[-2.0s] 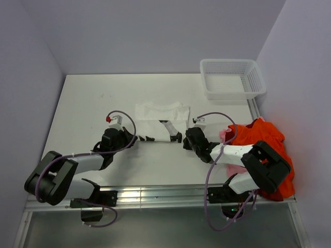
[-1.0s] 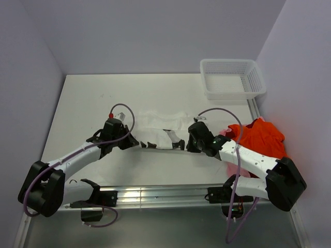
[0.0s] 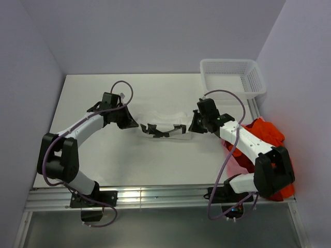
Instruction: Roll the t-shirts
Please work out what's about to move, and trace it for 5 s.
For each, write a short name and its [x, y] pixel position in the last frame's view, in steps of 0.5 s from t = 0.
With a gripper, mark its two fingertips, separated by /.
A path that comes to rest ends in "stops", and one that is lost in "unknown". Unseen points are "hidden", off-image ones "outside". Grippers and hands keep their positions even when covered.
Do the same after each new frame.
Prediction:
white t-shirt with black print: [164, 126] [165, 122] [166, 120] [165, 124] [163, 130] [164, 134] [168, 137] [168, 137] [168, 136] [167, 132] [168, 131]
robot's left gripper: [137, 125]/[137, 125] [140, 114]/[140, 114] [144, 111]/[144, 111] [143, 113]/[143, 113] [142, 117]/[142, 117] [134, 115]/[138, 113] [134, 111]/[142, 107] [144, 120]/[151, 117] [143, 123]/[150, 120] [135, 122]/[145, 116] [135, 131]/[145, 125]
robot's right gripper: [190, 130]/[190, 130] [190, 119]/[190, 119] [190, 118]/[190, 118] [191, 123]/[191, 123] [189, 135]/[189, 135] [192, 142]/[194, 143] [191, 137]/[203, 139] [189, 145]/[200, 150] [189, 144]/[192, 146] [192, 134]/[192, 134] [192, 132]/[192, 132]

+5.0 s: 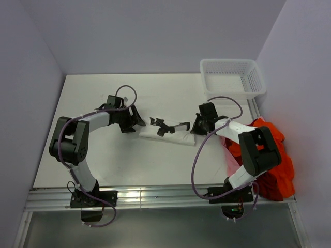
white t-shirt with black print: [168, 131] [168, 131] [168, 131] [168, 131] [168, 130] [173, 119] [185, 92] [201, 81] [195, 90] [195, 97] [199, 102]
white plastic basket: [232, 79] [232, 79] [232, 79] [232, 79] [232, 79] [232, 79] [232, 79] [232, 79] [222, 90] [214, 96] [206, 101]
robot's left gripper: [135, 130]/[145, 124] [141, 129]/[147, 126] [146, 128]/[146, 127] [145, 127]/[145, 127] [145, 127]/[145, 127] [150, 120]/[150, 120] [168, 89]/[168, 89] [191, 80]/[192, 80] [189, 85]/[189, 85] [169, 82]/[169, 82] [178, 86]/[178, 86]
robot's right gripper: [192, 132]/[192, 132] [192, 132]/[192, 132] [191, 130]/[193, 131] [191, 130]/[197, 132] [191, 131]/[191, 131] [194, 120]/[194, 120] [206, 85]/[206, 85] [217, 77]/[217, 77] [206, 96]/[206, 96] [194, 101]/[194, 101] [219, 95]/[219, 95]

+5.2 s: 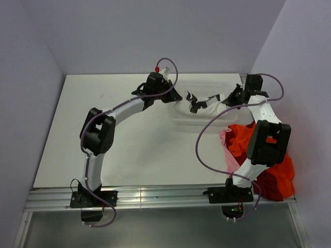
white t-shirt with black print: [201, 105] [200, 113] [200, 117] [198, 119] [198, 120] stops
white plastic basket: [202, 103] [202, 105] [201, 107] [199, 108] [198, 108] stops
robot's left gripper: [181, 98]/[181, 98] [179, 112]/[179, 112] [178, 117]/[178, 117] [176, 120]/[176, 120] [174, 120]/[176, 120] [172, 117]/[178, 116] [175, 115]/[178, 114] [177, 115]/[177, 115] [173, 122]/[174, 122] [173, 106]/[180, 105] [151, 109]/[168, 106]
robot's right gripper: [223, 102]/[223, 102] [223, 110]/[223, 110] [222, 116]/[222, 116] [221, 117]/[221, 117] [218, 116]/[222, 117] [218, 108]/[220, 109] [214, 119]/[214, 119] [216, 122]/[216, 122] [217, 122]/[217, 122] [214, 111]/[217, 112] [195, 106]/[208, 110]

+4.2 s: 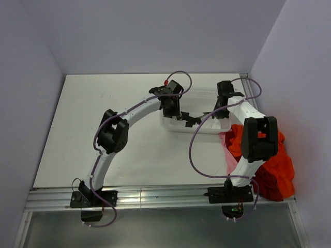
white t-shirt with black print: [196, 120] [196, 120] [196, 120] [196, 120] [196, 119] [195, 109] [200, 93] [202, 86] stops
white plastic basket: [195, 110] [196, 110] [196, 110] [197, 110] [197, 109] [198, 101] [202, 85] [203, 79] stops
robot's left gripper: [172, 117]/[178, 117] [168, 103]/[177, 101] [133, 115]/[150, 110] [110, 114]/[126, 106] [110, 120]/[126, 111] [114, 120]/[129, 112] [116, 120]/[132, 113] [117, 121]/[133, 114] [114, 120]/[130, 113] [110, 126]/[126, 120] [108, 129]/[123, 123]
robot's right gripper: [218, 118]/[218, 118] [209, 104]/[218, 108] [182, 118]/[195, 121] [150, 136]/[164, 141] [162, 134]/[176, 140] [191, 126]/[204, 133] [206, 107]/[217, 116] [211, 100]/[221, 109] [203, 100]/[215, 106] [187, 116]/[199, 118] [200, 121]/[213, 122]

